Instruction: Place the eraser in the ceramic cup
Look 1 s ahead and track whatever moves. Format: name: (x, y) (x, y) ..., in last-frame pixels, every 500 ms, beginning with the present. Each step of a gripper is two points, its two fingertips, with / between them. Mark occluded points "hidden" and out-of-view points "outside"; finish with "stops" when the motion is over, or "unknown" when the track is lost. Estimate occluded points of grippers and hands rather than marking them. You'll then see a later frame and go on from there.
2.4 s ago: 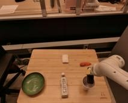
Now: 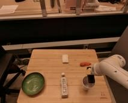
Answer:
black eraser: (91, 79) (91, 79) (89, 81)
robot's right gripper: (92, 73)/(89, 73) (93, 73)/(88, 74) (95, 74)/(82, 75)

